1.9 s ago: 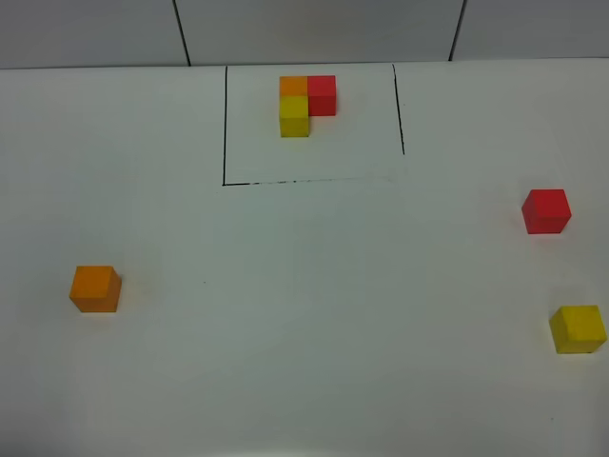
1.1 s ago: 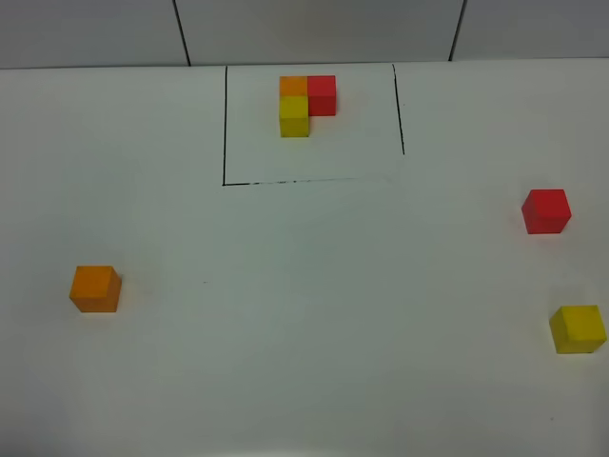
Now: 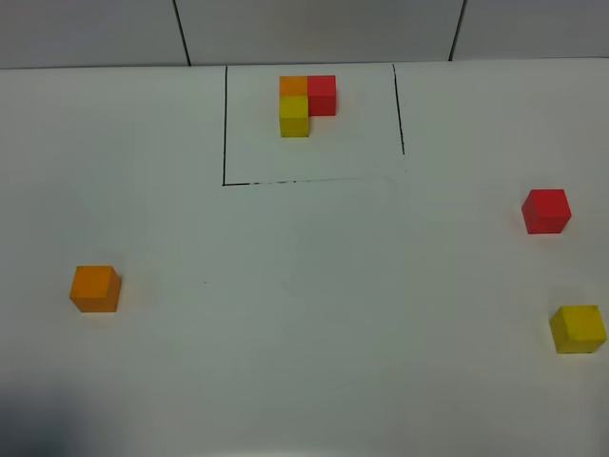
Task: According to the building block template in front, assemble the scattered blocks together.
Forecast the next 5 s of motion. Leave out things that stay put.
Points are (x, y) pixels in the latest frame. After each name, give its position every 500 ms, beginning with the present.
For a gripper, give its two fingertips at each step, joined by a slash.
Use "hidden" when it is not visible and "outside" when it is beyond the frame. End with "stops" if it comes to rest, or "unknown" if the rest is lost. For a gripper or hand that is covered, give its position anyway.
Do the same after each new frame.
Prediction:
orange block: (96, 288) (96, 288) (96, 288) (96, 288) (118, 273) (164, 241) (210, 209) (277, 198) (312, 207) (311, 212) (311, 212)
left gripper: outside (26, 322)/(1, 309) (69, 316)/(23, 307) (111, 310)/(46, 304) (151, 291)/(84, 285) (189, 259)/(140, 247) (226, 227)/(195, 209) (276, 222)/(269, 194) (305, 230)/(306, 200) (302, 237)/(306, 205) (302, 238)/(307, 204)

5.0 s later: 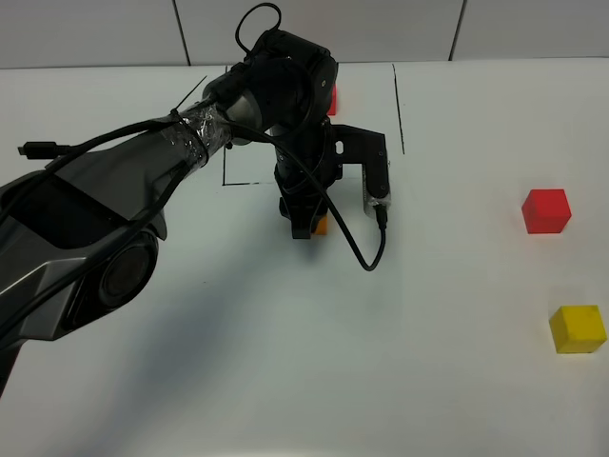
left gripper: (302, 237)/(306, 205) (307, 243)/(309, 198) (305, 205)/(300, 165) (274, 162)/(254, 127) (193, 115)/(144, 81) (119, 94)/(51, 65) (60, 127)/(0, 101) (3, 149)/(0, 129) outside outside outside

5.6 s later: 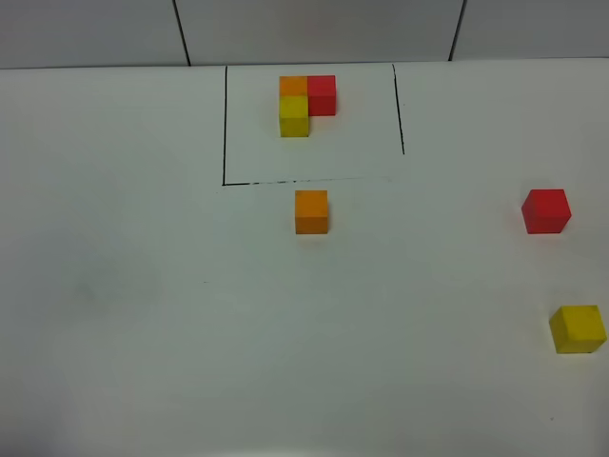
red block: (546, 211) (546, 211) (546, 211) (546, 211) (546, 211) (546, 211) (546, 211) (546, 211) (546, 211) (546, 211) (502, 211)
right gripper: outside outside outside outside outside outside outside outside outside (521, 211)/(597, 203) (486, 217)/(539, 201)

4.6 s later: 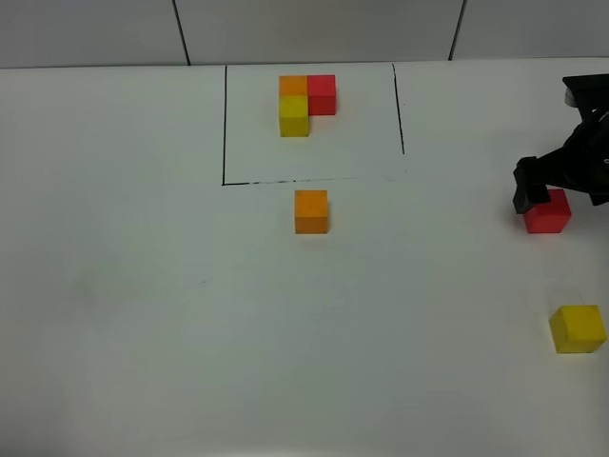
red block: (546, 211) (496, 210) (446, 209) (396, 209) (369, 210) (351, 211) (346, 211) stops
right gripper: (521, 211)/(597, 203) (481, 217)/(531, 201) (441, 223)/(465, 200) (401, 229)/(399, 198) (374, 229)/(371, 199) (356, 231)/(353, 200) (351, 232)/(349, 200) (351, 232)/(349, 200) (389, 243)/(404, 210) (469, 264)/(520, 231) (515, 286)/(580, 258)

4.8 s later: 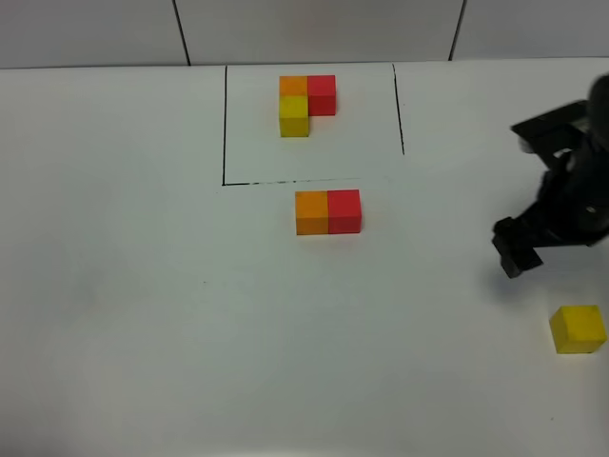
yellow block: (578, 329) (568, 328) (559, 327) (533, 321) (436, 294) (339, 266) (318, 257) (315, 252) (314, 246) (315, 242) (316, 240)
right gripper: (511, 275)/(580, 242) (518, 299)/(580, 277) (526, 322)/(580, 311) (513, 335)/(560, 333) (416, 308)/(461, 306) (319, 281)/(361, 279) (298, 272)/(338, 270) (295, 267)/(335, 265) (294, 262)/(334, 260) (296, 259)/(335, 257) (297, 257)/(336, 255)

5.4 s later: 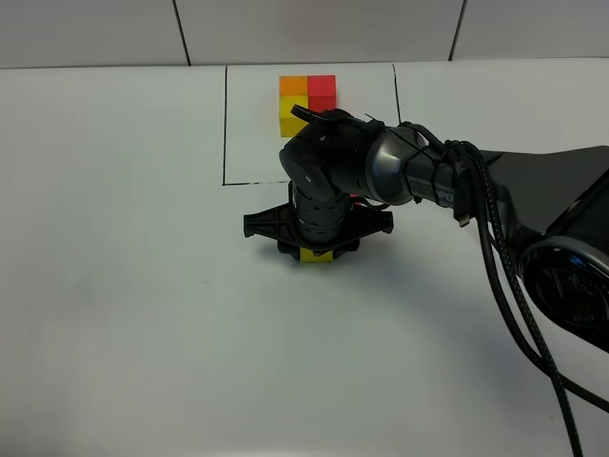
right gripper: (297, 257)/(336, 255) (297, 257)/(336, 255) (293, 258)/(338, 255) (282, 259)/(345, 251) (281, 250)/(365, 235) (343, 208)/(428, 194) (459, 157)/(543, 154) (540, 151)/(586, 150) (598, 152)/(607, 152) outside outside

